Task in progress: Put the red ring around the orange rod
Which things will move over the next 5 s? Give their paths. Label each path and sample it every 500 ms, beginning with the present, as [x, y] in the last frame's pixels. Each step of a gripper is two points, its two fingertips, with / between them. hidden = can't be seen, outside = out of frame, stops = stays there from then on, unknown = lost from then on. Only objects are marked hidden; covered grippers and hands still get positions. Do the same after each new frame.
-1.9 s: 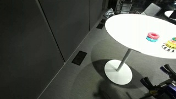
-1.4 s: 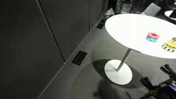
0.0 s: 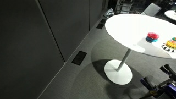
gripper: outside/[167, 10] outside/[165, 15] outside/[165, 15] outside/[162, 17] [171, 22]/[157, 21] [166, 25]/[153, 25] [161, 30]/[149, 29] [158, 33]/[147, 32] [157, 35]/[146, 33] [156, 35]/[146, 34] [153, 35]/[148, 35]

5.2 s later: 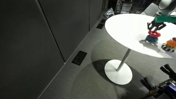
red ring: [155, 34] [160, 27] [169, 21] hidden hidden hidden hidden hidden hidden [175, 37] [175, 37]
gripper: [152, 34]/[149, 34] [156, 27]/[153, 27] [168, 21]/[163, 21] outside/[175, 19] outside outside outside outside outside outside outside

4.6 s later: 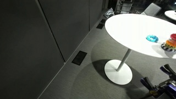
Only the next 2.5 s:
gripper: outside outside outside/[172, 28] outside/[172, 29] outside outside

